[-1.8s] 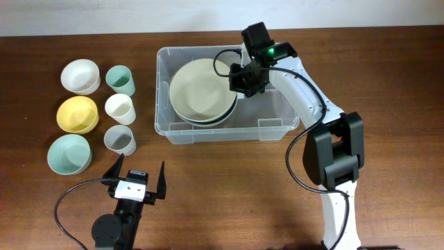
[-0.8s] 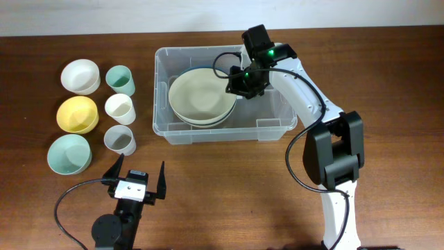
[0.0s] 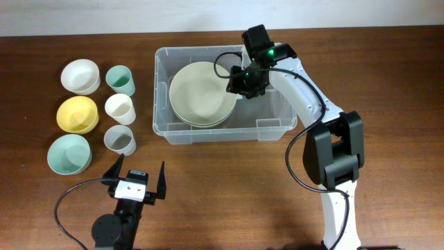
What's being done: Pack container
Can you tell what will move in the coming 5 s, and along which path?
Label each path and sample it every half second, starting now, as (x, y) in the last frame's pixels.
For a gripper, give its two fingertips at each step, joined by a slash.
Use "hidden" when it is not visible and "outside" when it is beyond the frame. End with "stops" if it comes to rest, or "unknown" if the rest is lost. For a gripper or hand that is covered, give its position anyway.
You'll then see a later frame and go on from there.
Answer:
robot's left gripper: (124, 155)/(162, 162) (124, 155)/(162, 162) (124, 155)/(162, 162) (124, 155)/(162, 162) (124, 155)/(162, 162) (124, 155)/(162, 162) (124, 155)/(162, 162) (104, 144)/(148, 149) (77, 90)/(124, 97) (25, 127)/(61, 105) (46, 154)/(72, 125)
robot's right gripper: (228, 89)/(237, 91) (278, 43)/(307, 52) (383, 54)/(418, 76) (417, 106)/outside (410, 119)/(436, 145) (412, 116)/(437, 142) stops

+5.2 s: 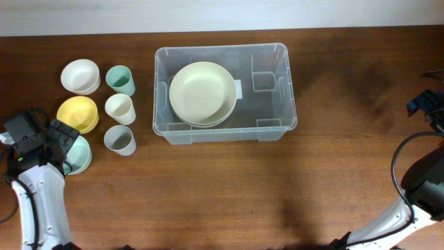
mint green bowl: (69, 154) (69, 154) (69, 154) (69, 154) (69, 154) (69, 154) (65, 158) (60, 162) (49, 151) (15, 96) (187, 19)
robot's left gripper: (42, 165)/(63, 134) (51, 174)/(67, 141) (61, 200)/(68, 166) (63, 194)/(68, 161) (68, 198)/(73, 165) (70, 198)/(75, 166) (70, 187)/(72, 172) (61, 189)/(61, 186) (50, 182)/(50, 182) (13, 121)/(13, 121) (179, 28)/(179, 28)

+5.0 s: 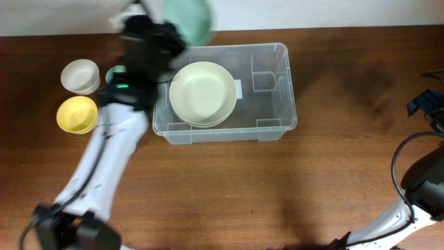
mint green bowl: (187, 19) (259, 62) (260, 73) (261, 83) (260, 91) (258, 96) (257, 100) stops
robot's left gripper: (179, 28)/(179, 28) (243, 65)/(243, 65) (241, 75)/(241, 74) (240, 89)/(242, 88) (243, 89)/(249, 89) (240, 87)/(253, 87) (234, 80)/(260, 81) (192, 40)/(225, 36) (51, 91)/(81, 63) (61, 132)/(77, 101) (69, 143)/(81, 114)

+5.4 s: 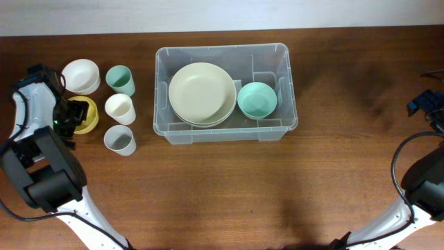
yellow bowl: (78, 115) (78, 115) (78, 115) (74, 120) (70, 125) (60, 117) (89, 62) (230, 51) (260, 81) (260, 86) (260, 91)
robot's left gripper: (74, 149)/(85, 121) (75, 143)/(83, 122) (76, 140)/(82, 125) (78, 134)/(80, 129) (74, 138)/(74, 138) (46, 143)/(46, 143) (81, 65)/(81, 65) (222, 64)/(222, 64) (239, 83)/(239, 83) (241, 92)/(241, 92) (239, 94)/(242, 94)

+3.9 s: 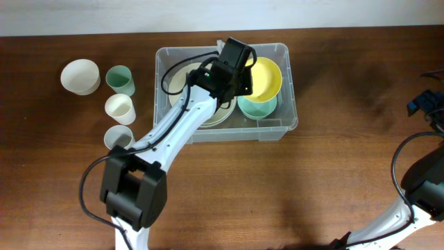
yellow bowl: (260, 80) (260, 85) (260, 90) (260, 94) (257, 95) (256, 97) (257, 101) stops
robot's left gripper: (239, 81)/(239, 81) (241, 91)/(241, 91) (239, 94)/(242, 94) (241, 94)/(241, 94) (241, 96)/(241, 96) (237, 97)/(237, 97) (231, 97)/(244, 96) (211, 57)/(243, 54) (76, 50)/(103, 24) (46, 92)/(57, 61) (56, 99)/(66, 70)

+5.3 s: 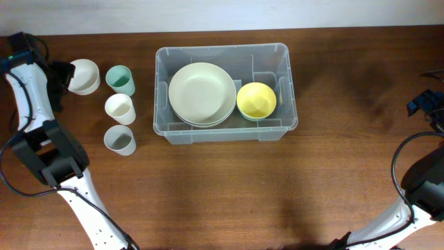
white bowl: (80, 77) (80, 77) (80, 77) (80, 78) (80, 78) (80, 79) (79, 80) (92, 58) (113, 19) (169, 29) (247, 71)
robot's left gripper: (63, 106)/(72, 77) (70, 114)/(79, 87) (72, 108)/(78, 91) (64, 87)/(65, 85) (62, 97)/(68, 81) (70, 104)/(76, 88) (75, 98)/(76, 96) (44, 78)/(44, 78) (72, 34)/(72, 34) (193, 30)/(193, 30) (246, 75)/(246, 75)

